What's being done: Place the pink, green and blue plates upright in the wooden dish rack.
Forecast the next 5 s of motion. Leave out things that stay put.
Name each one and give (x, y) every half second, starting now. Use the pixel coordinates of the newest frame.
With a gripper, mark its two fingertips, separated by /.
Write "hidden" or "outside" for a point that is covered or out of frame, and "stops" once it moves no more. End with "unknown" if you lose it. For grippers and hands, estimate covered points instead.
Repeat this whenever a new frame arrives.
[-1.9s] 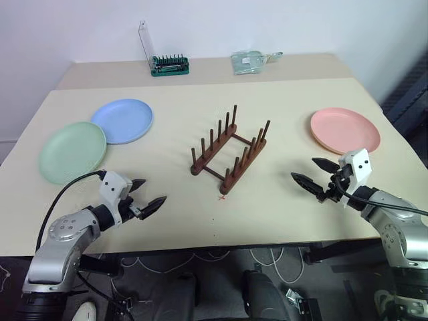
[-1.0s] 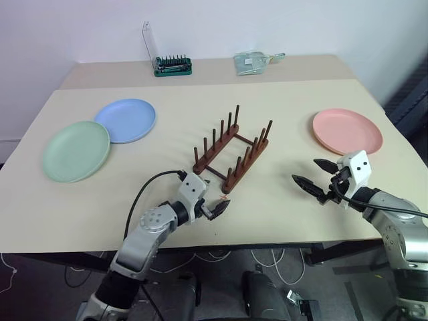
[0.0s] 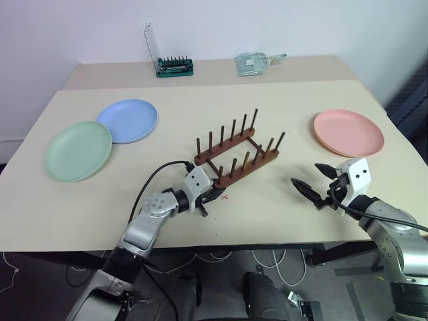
wooden dish rack: (238, 151) (240, 156) (242, 157) (245, 153) (241, 144) stops
pink plate: (349, 133) (345, 132) (344, 132) (347, 133) (343, 132) (343, 132) (345, 130) (341, 109) (302, 66) (287, 100) (279, 117)
left gripper: (225, 189)/(214, 180) (215, 195)/(204, 176) (205, 202)/(199, 191) (217, 187)/(215, 185) (206, 173)/(204, 172) (200, 193)/(198, 191) (202, 196)/(201, 194) (197, 193)/(195, 191) (196, 192)/(194, 190) (196, 193)/(194, 191) (190, 188)/(186, 184)
right gripper: (291, 178)/(314, 164) (288, 186)/(311, 171) (283, 188)/(292, 180) (274, 176)/(277, 174) (278, 167)/(283, 165) (311, 158)/(326, 155) (333, 146)/(350, 133) (334, 128)/(339, 123) (304, 78)/(310, 77) (292, 93)/(296, 92) (304, 77)/(316, 72)

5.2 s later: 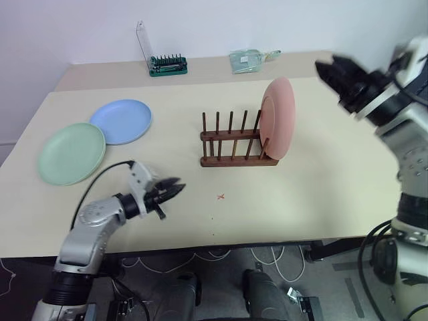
green plate: (72, 154) (74, 151) (78, 150) (84, 149) (95, 117) (167, 70) (204, 63) (204, 64) (213, 41) (240, 85) (243, 103)
left gripper: (186, 185)/(181, 179) (72, 127)/(67, 159) (56, 152)/(55, 173) (61, 172)/(60, 180) (65, 141)/(65, 148) (125, 80)/(126, 87) (158, 68)/(159, 75) (151, 70)/(146, 76) (108, 87)/(75, 93) (182, 154)/(159, 139) (197, 169)/(177, 151)
right gripper: (316, 62)/(332, 56) (213, 155)/(218, 132) (210, 156)/(216, 135) (210, 158)/(217, 137) (207, 152)/(214, 128) (195, 131)/(202, 94) (199, 126)/(199, 98) (205, 108)/(206, 101) (209, 82)/(228, 77) (234, 95)/(253, 95) (236, 98)/(255, 98)

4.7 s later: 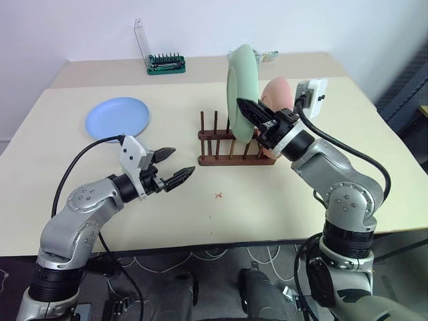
green plate: (242, 94) (244, 110) (243, 118) (243, 119) stops
blue plate: (118, 120) (118, 120) (118, 120) (118, 120) (118, 120) (126, 117) (152, 75) (170, 69) (185, 75) (174, 62) (178, 74)
left gripper: (195, 167)/(176, 149) (198, 170)/(178, 152) (200, 171)/(180, 153) (132, 129)/(122, 144) (115, 128)/(109, 142) (109, 132)/(107, 139) (116, 84)/(117, 91) (128, 74)/(128, 81) (140, 78)/(140, 84) (93, 52)/(93, 81) (122, 125)/(102, 127)
right gripper: (237, 99)/(255, 99) (235, 97)/(255, 97) (228, 89)/(255, 84) (200, 95)/(226, 58) (189, 108)/(211, 65) (184, 141)/(200, 100) (185, 141)/(197, 100) (189, 135)/(193, 102) (193, 130)/(188, 108) (179, 112)/(177, 105) (173, 97)/(187, 93)

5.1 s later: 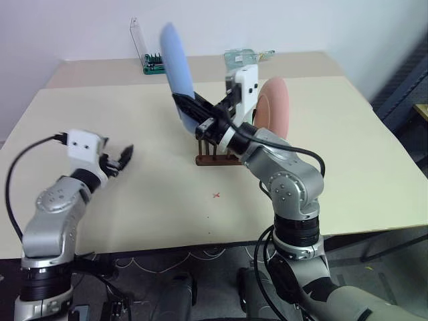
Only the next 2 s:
blue plate: (179, 78) (194, 90) (207, 101) (206, 114) (206, 119)
left gripper: (132, 145)/(108, 138) (152, 157)/(130, 147) (169, 166)/(148, 154) (170, 166)/(150, 154) (173, 167)/(152, 154)
right gripper: (172, 94)/(190, 91) (187, 97)/(204, 96) (199, 100)/(216, 100) (190, 96)/(213, 88) (189, 93)/(214, 72)

